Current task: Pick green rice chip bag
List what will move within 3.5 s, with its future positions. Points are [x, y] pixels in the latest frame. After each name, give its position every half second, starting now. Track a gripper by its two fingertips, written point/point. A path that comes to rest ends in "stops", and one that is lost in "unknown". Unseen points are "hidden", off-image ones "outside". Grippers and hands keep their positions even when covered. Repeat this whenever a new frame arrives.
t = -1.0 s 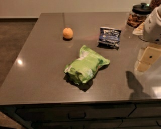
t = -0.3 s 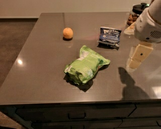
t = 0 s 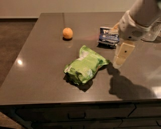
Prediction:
green rice chip bag: [86, 65] [86, 65] [86, 65] [85, 65] [85, 65] [85, 64] [87, 59] [89, 54]
robot gripper: [116, 67]/[109, 33] [105, 67]/[96, 34] [97, 71]/[84, 40] [93, 72]/[81, 48] [89, 73]/[79, 56] [87, 71]/[79, 56] [89, 65]/[82, 51] [91, 59]/[86, 46]

